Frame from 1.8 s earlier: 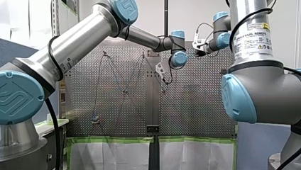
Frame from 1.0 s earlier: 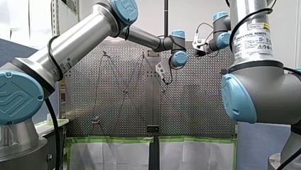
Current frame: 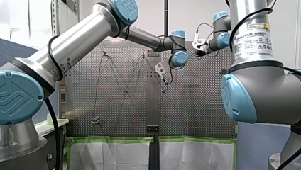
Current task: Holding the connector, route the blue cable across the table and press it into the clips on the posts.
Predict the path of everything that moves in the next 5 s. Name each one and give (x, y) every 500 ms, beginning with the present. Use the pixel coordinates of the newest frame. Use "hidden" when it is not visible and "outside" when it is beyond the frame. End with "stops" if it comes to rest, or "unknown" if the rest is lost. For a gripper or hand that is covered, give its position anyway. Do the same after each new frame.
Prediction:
robot's left gripper: (172, 63) (172, 63) (171, 63) (171, 63) (171, 63) (171, 63) (171, 63) (171, 63) (174, 72) (173, 75) (173, 75)
robot's right gripper: (197, 53) (197, 53) (197, 53) (197, 53) (197, 53) (197, 53) (197, 53) (197, 53) (196, 59) stops

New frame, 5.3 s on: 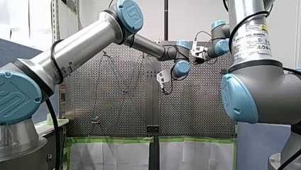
robot's left gripper: (173, 75) (174, 68) (178, 69) (177, 71) (177, 69) (173, 70) (170, 68) (171, 61) (171, 60) (174, 63) (171, 61)
robot's right gripper: (195, 61) (198, 54) (197, 60) (197, 60) (193, 56) (190, 52) (190, 51) stops

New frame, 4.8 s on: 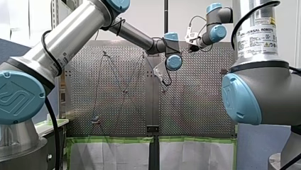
robot's left gripper: (171, 62) (171, 60) (171, 59) (170, 60) (171, 58) (169, 64) (171, 60) (174, 54) (169, 57) (169, 59) (171, 62)

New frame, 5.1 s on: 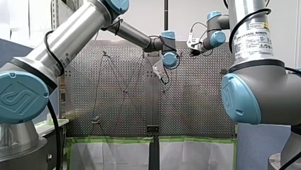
robot's left gripper: (172, 61) (176, 55) (169, 46) (168, 36) (167, 29) (166, 25) (165, 48) (155, 69) (140, 76) (134, 81) (133, 82)

